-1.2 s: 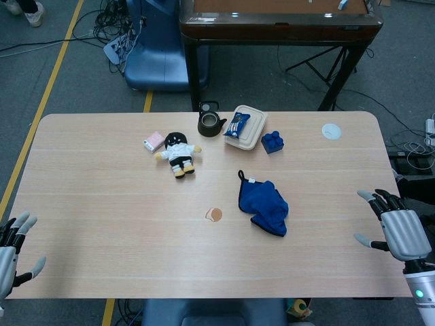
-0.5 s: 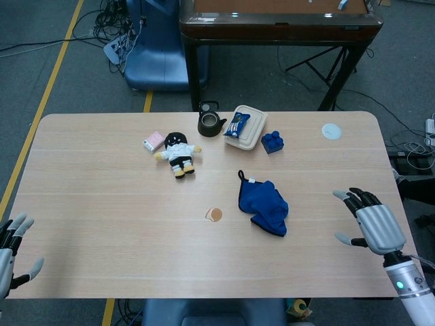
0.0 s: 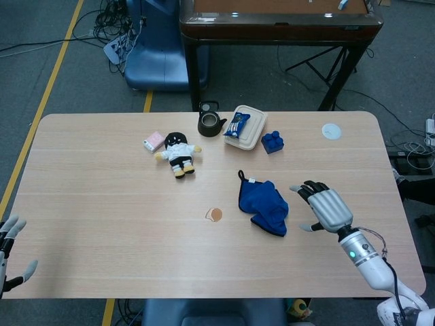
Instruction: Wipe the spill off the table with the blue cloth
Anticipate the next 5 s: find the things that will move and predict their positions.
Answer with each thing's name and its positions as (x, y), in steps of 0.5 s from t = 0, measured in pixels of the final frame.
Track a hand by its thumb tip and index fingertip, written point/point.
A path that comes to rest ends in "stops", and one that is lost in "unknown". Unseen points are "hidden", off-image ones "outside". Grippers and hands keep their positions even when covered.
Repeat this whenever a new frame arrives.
blue cloth: (264, 205) (264, 205) (265, 206) (254, 200) (230, 194) (199, 206) (207, 217) (217, 217) (226, 215) (217, 229) (231, 220)
left robot hand: (37, 260)/(26, 221) (34, 259)/(23, 220) (32, 260)/(20, 221) (29, 261)/(17, 223) (27, 263)/(14, 224) (23, 264)/(10, 225) (21, 266)/(7, 227) (20, 267)/(6, 228) (20, 267)/(6, 228) (22, 267)/(8, 228) (24, 266)/(11, 227)
right robot hand: (300, 226)/(290, 188) (282, 221)/(270, 185) (272, 218)/(264, 192) (259, 212)/(253, 192) (237, 207)/(231, 186) (206, 216)/(199, 195) (210, 225)/(202, 206) (221, 226)/(212, 208) (232, 223)/(224, 204) (223, 240)/(214, 223) (238, 233)/(230, 216)

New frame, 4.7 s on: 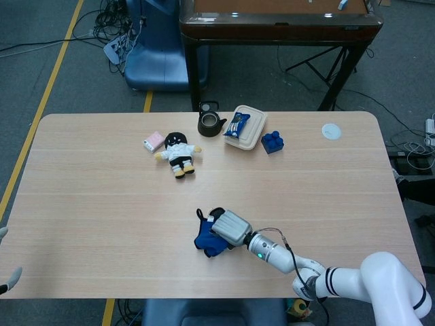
blue cloth: (214, 233) (242, 211) (237, 205) (209, 220) (220, 212) (235, 196) (216, 210) (213, 218) (231, 205) (244, 188) (250, 182)
right robot hand: (220, 245)/(211, 229) (251, 225)/(243, 207) (243, 218)/(234, 200) (214, 235)/(204, 218) (224, 223)/(215, 204) (239, 206)/(232, 189) (219, 224)/(210, 206) (216, 229)/(207, 211) (235, 213)/(227, 196) (248, 194)/(242, 175) (261, 182)/(254, 159)

